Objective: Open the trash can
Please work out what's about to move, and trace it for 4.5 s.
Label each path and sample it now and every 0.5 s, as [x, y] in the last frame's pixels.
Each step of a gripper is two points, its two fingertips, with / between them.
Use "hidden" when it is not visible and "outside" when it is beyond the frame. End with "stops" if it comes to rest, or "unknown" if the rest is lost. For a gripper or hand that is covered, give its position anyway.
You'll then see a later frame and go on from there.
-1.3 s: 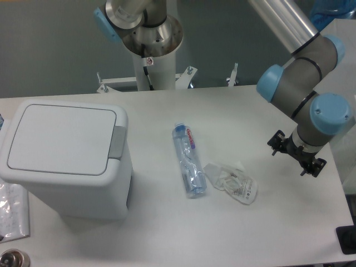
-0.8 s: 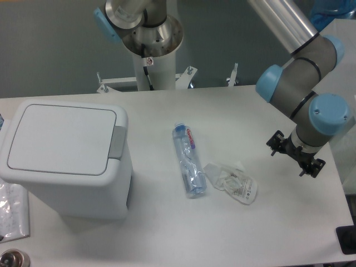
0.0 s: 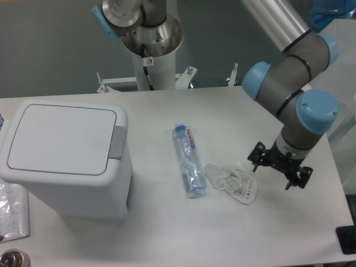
white trash can lid: [62, 139] [62, 139] [62, 139] [62, 139] [62, 139] [62, 139] [58, 137] [37, 126] [17, 115] [14, 113]
gripper: [287, 186]/[257, 170] [270, 197]/[235, 184] [237, 197]/[197, 185] [197, 177]/[155, 164] [165, 163]/[126, 148] [159, 162]/[121, 147] [159, 163]/[121, 148] [159, 163]/[121, 148] [189, 169]/[148, 156] [238, 189]/[201, 176]

